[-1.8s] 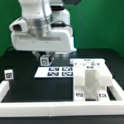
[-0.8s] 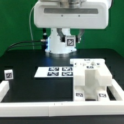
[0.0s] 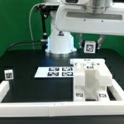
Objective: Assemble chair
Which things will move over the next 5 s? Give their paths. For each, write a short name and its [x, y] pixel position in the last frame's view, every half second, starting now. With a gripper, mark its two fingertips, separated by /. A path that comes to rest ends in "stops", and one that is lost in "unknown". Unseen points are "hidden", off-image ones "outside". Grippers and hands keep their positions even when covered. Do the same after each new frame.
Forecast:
white cube nut with markers: [90, 47] [96, 51] [101, 54] [103, 58] [102, 60] [102, 60] [102, 60] [102, 60] [101, 60] [100, 60] [100, 60]
white chair assembly: [91, 79] [91, 79] [91, 79] [91, 79] [90, 80] [90, 80] [90, 80] [90, 80] [89, 80] [88, 79] [88, 79]
gripper: [84, 47]/[94, 48] [92, 51]/[101, 52] [99, 54]/[109, 55] [99, 58]/[108, 59] [97, 60]/[107, 61] [97, 60]/[107, 61] [92, 57]/[115, 59] [96, 56]/[119, 57] [90, 59]/[110, 60] [95, 59]/[105, 60] [95, 59]/[105, 60]

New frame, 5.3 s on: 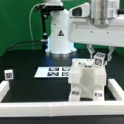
white cube nut with markers: [99, 60] [100, 59] [101, 60] [101, 60] [101, 60] [101, 60] [101, 60] [102, 60] [101, 60] stops
gripper: [96, 59]/[106, 60] [98, 59]/[106, 61] [93, 57]/[112, 61] [91, 57]/[114, 58] [88, 59]/[109, 56] [90, 60]/[108, 56] [97, 60]/[108, 57] [98, 59]/[107, 58] [96, 60]/[106, 59] [98, 59]/[107, 60] [92, 59]/[113, 58]

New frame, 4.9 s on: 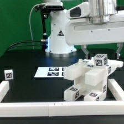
white cube nut with markers: [101, 60] [101, 60] [101, 60] [101, 61] [102, 61] [102, 61] [102, 61] [102, 61] [104, 61] [104, 61] [103, 62]
gripper: [93, 59]/[113, 59] [90, 61]/[111, 58] [94, 61]/[110, 57] [97, 60]/[106, 59] [97, 59]/[107, 59] [98, 59]/[107, 60] [93, 59]/[115, 57] [94, 60]/[114, 57] [98, 60]/[109, 58] [100, 59]/[109, 58] [100, 60]/[109, 60]

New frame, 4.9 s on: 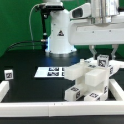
white cube nut with markers: [103, 62] [103, 62] [103, 61] [103, 62] [103, 62] [104, 62] [104, 62] [105, 62] [105, 62] [107, 62] [108, 62]
white chair assembly: [90, 79] [90, 79] [90, 79] [90, 79] [90, 79] [92, 79] [93, 79] [93, 79] [93, 79] [94, 79] [96, 79]
gripper: [99, 60]/[109, 60] [100, 60]/[110, 60] [93, 61]/[114, 59] [92, 63]/[112, 60] [98, 62]/[107, 61] [99, 61]/[108, 62] [101, 61]/[110, 62] [93, 63]/[116, 62] [96, 64]/[117, 61] [100, 63]/[113, 62] [104, 62]/[114, 63]

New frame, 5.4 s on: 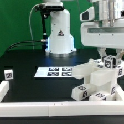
white cube nut with markers: [110, 63] [111, 63] [111, 63] [112, 63] [112, 63] [109, 63] [107, 64] [108, 64] [108, 64] [107, 64] [106, 64]
white chair assembly: [98, 79] [98, 79] [98, 79] [98, 78] [98, 78] [97, 79] [96, 79] stops
gripper: [107, 63]/[116, 64] [104, 62]/[122, 63] [101, 64]/[123, 62] [107, 64]/[118, 63] [109, 63]/[119, 63] [104, 64]/[113, 65] [104, 64]/[112, 66] [98, 64]/[122, 65] [98, 65]/[120, 64] [104, 65]/[114, 65] [102, 65]/[112, 65]

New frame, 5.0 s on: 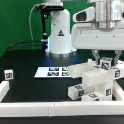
white cube nut with markers: [106, 64] [107, 64] [109, 64] [109, 65] [109, 65] [110, 65] [110, 65] [111, 65] [112, 65] [112, 65] [113, 65]
white chair assembly: [95, 79] [96, 79] [97, 79] [98, 79] [98, 79] [98, 79] [98, 79] [100, 79] [102, 79] [105, 80] [107, 80]
gripper: [102, 65]/[112, 65] [106, 65]/[114, 66] [106, 65]/[114, 66] [101, 64]/[123, 65] [99, 65]/[123, 64] [103, 66]/[118, 65] [105, 66]/[116, 66] [106, 65]/[116, 66] [109, 65]/[116, 66] [110, 65]/[113, 66] [110, 64]/[115, 67]

